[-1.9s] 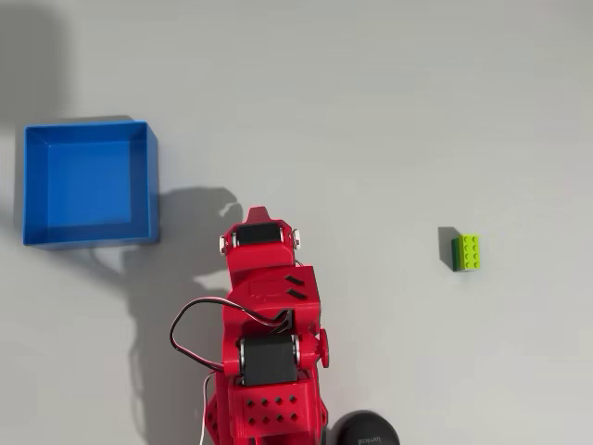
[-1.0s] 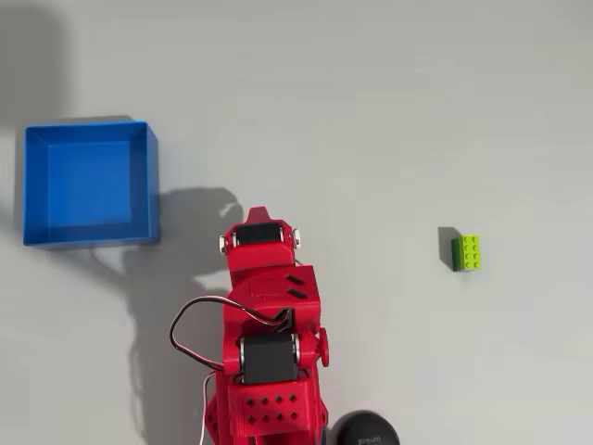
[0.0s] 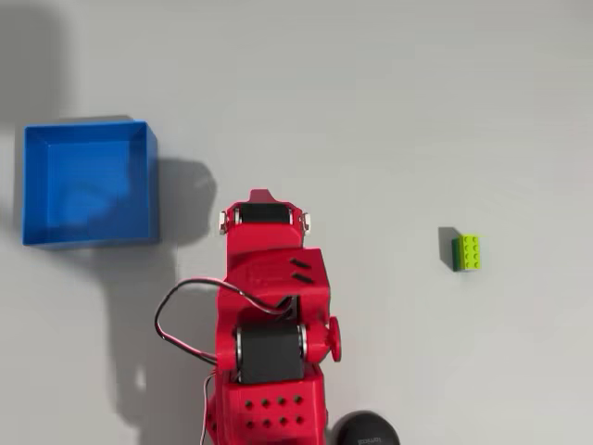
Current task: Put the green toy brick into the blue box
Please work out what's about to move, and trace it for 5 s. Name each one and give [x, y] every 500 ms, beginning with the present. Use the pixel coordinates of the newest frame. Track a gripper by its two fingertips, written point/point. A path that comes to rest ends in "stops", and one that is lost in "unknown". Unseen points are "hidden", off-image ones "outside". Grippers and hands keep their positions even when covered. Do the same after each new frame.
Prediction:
red robot gripper: [261, 197]/[262, 210] [304, 190]/[299, 210] [361, 188]/[347, 216] [429, 205]/[404, 237] [483, 240]/[448, 266] [488, 246]/[453, 268] [481, 246]/[451, 264] [474, 247]/[455, 261] [454, 227]/[436, 244] [372, 161]/[363, 181] [242, 121]/[244, 142]

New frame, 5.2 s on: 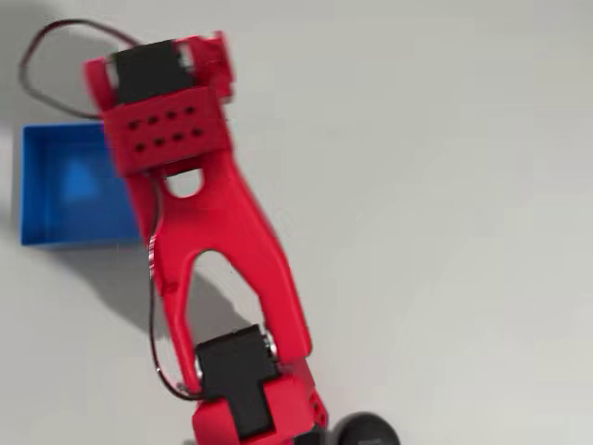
red robot gripper: [170, 127]/[177, 147] [76, 169]/[89, 186] [69, 176]/[83, 194] [76, 171]/[90, 188] [77, 166]/[94, 188] [76, 162]/[97, 190] [124, 148]/[141, 178] [184, 132]/[194, 163] [245, 116]/[248, 148] [258, 139]/[260, 166] [261, 172]/[262, 192]

